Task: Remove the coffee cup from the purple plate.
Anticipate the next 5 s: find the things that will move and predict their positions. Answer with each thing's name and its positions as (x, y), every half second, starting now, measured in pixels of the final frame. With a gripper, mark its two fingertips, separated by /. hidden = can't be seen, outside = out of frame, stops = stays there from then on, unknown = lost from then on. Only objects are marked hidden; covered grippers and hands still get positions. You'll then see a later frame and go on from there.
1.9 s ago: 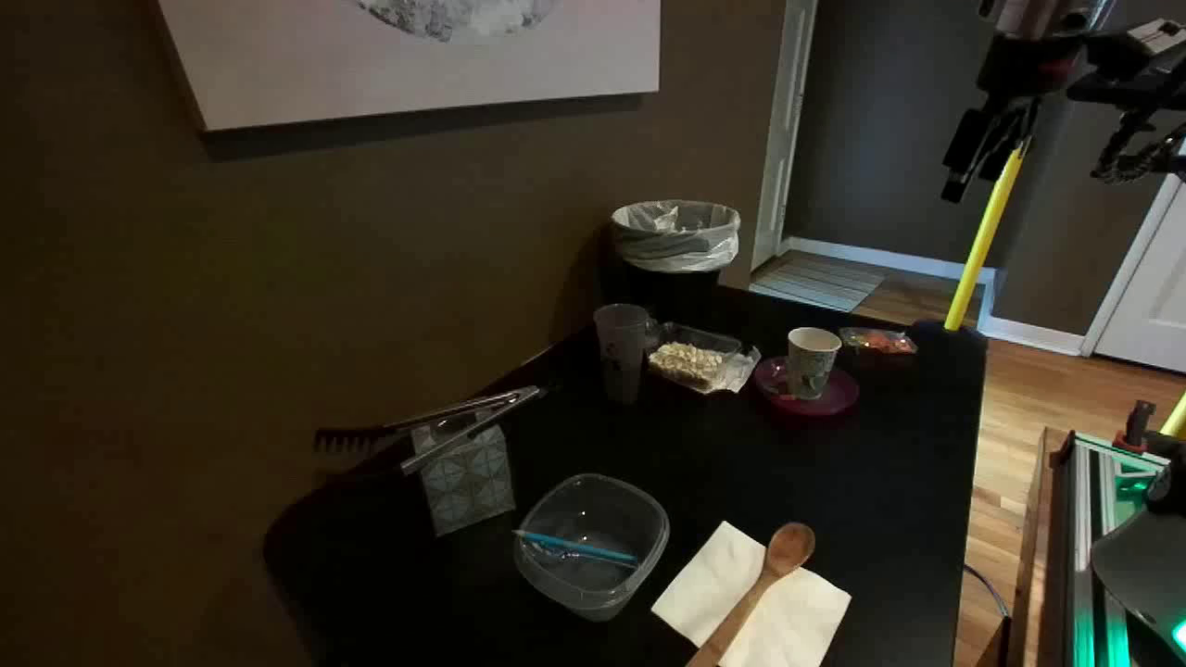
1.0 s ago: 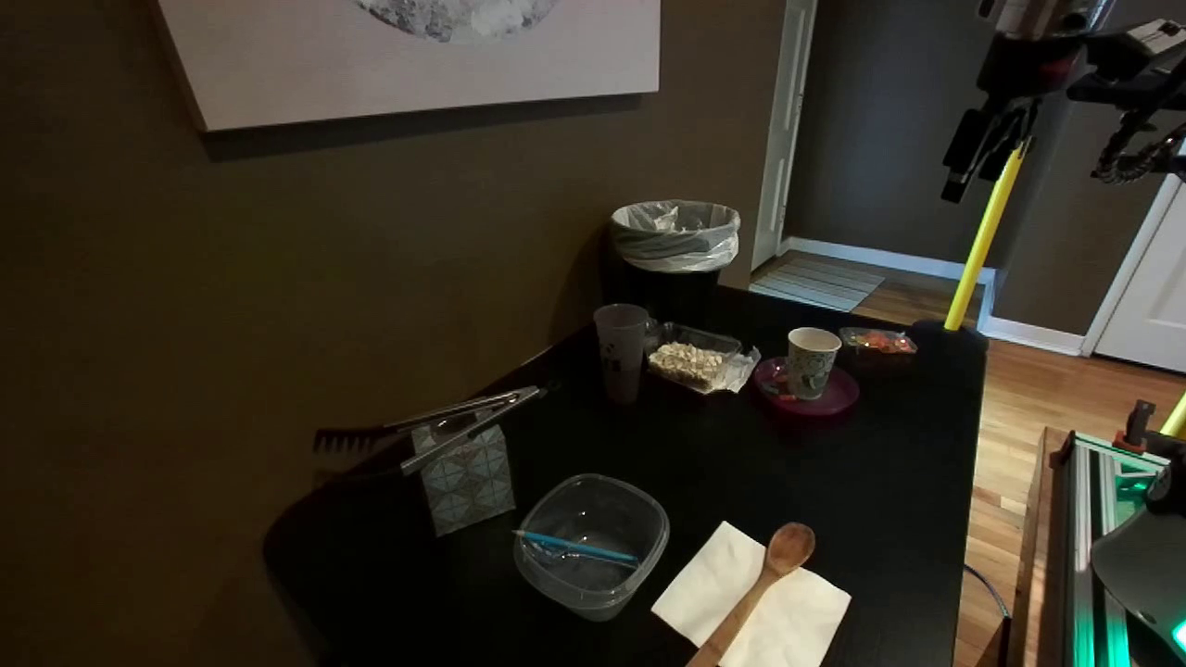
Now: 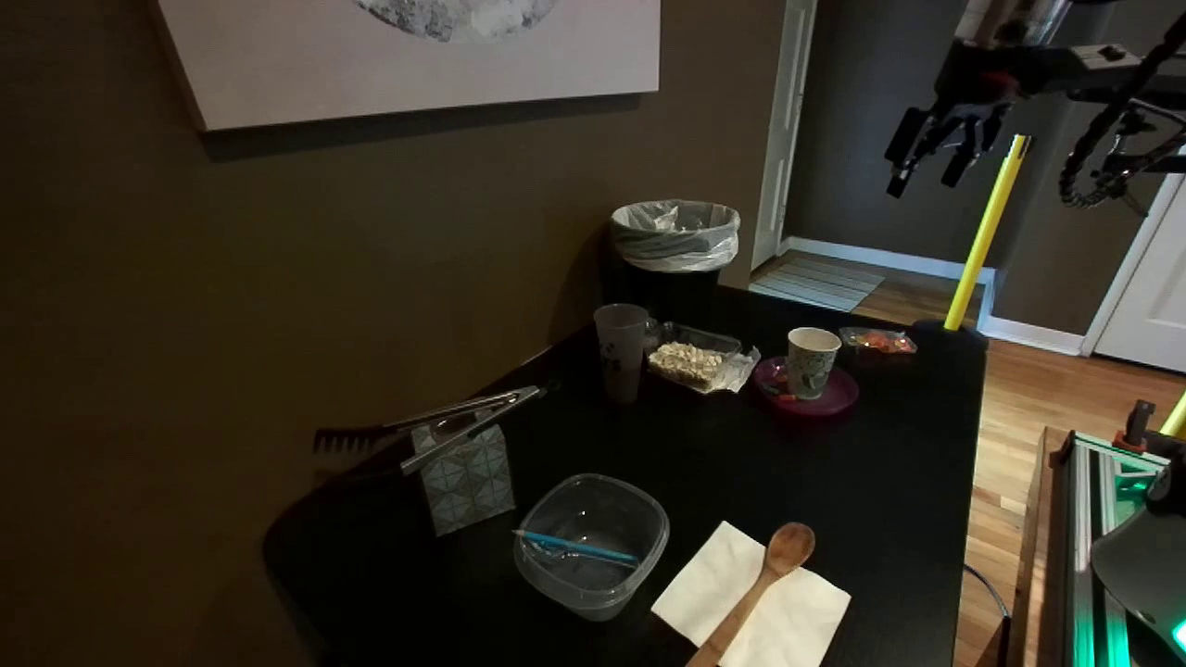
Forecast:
patterned paper coffee cup: (812, 361) (812, 361) (812, 361) (812, 361) (812, 361) (812, 361) (812, 361) (814, 360) (821, 361) (819, 336) (816, 304)
gripper: (945, 186)/(895, 197) (906, 225)/(856, 242) (902, 224)/(854, 241) (885, 274)/(849, 290) (874, 288)/(837, 303) (867, 321)/(827, 330) (865, 323)/(824, 328) (866, 335)/(834, 341) (855, 354)/(846, 355) (845, 331)/(844, 332) (843, 294)/(841, 294)

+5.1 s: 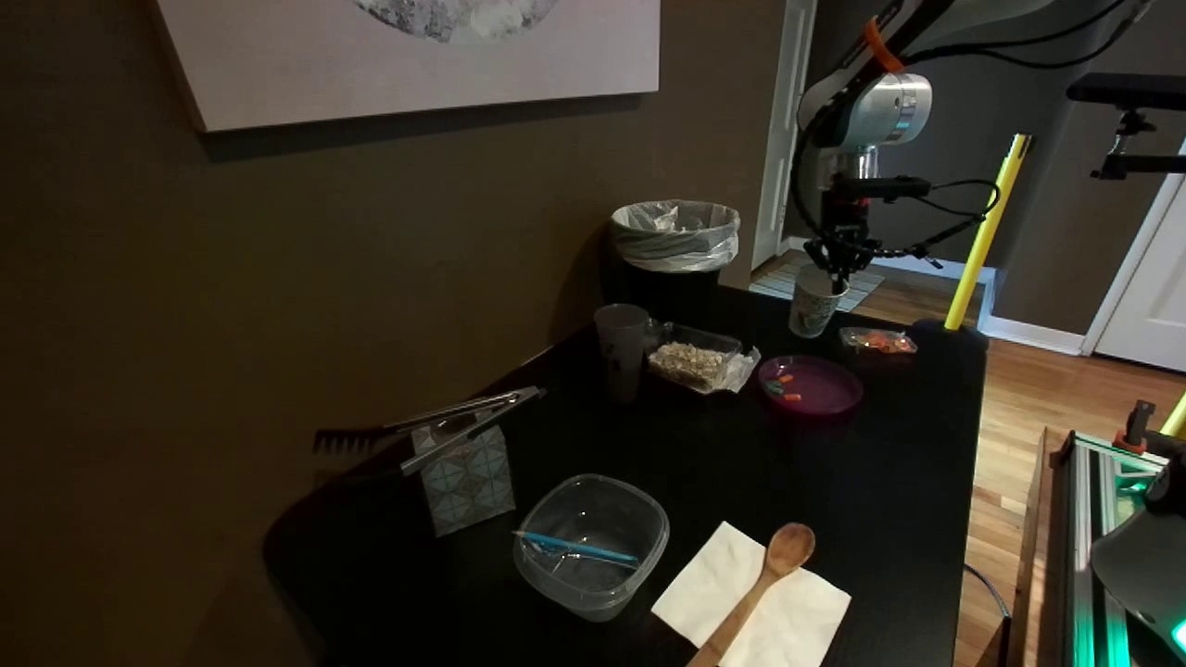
patterned paper coffee cup: (815, 300) (811, 301) (792, 297) (776, 293) (775, 291) (784, 309) (779, 298) stops
gripper: (843, 294)/(841, 294) (843, 295)/(841, 295) (821, 290)/(819, 290) (803, 286)/(801, 286) (796, 282)/(794, 282) (810, 301)/(807, 301) (800, 295)/(799, 295) (796, 278)/(794, 278) (799, 288)/(797, 288) (797, 292)/(795, 292) (792, 301)/(790, 301)

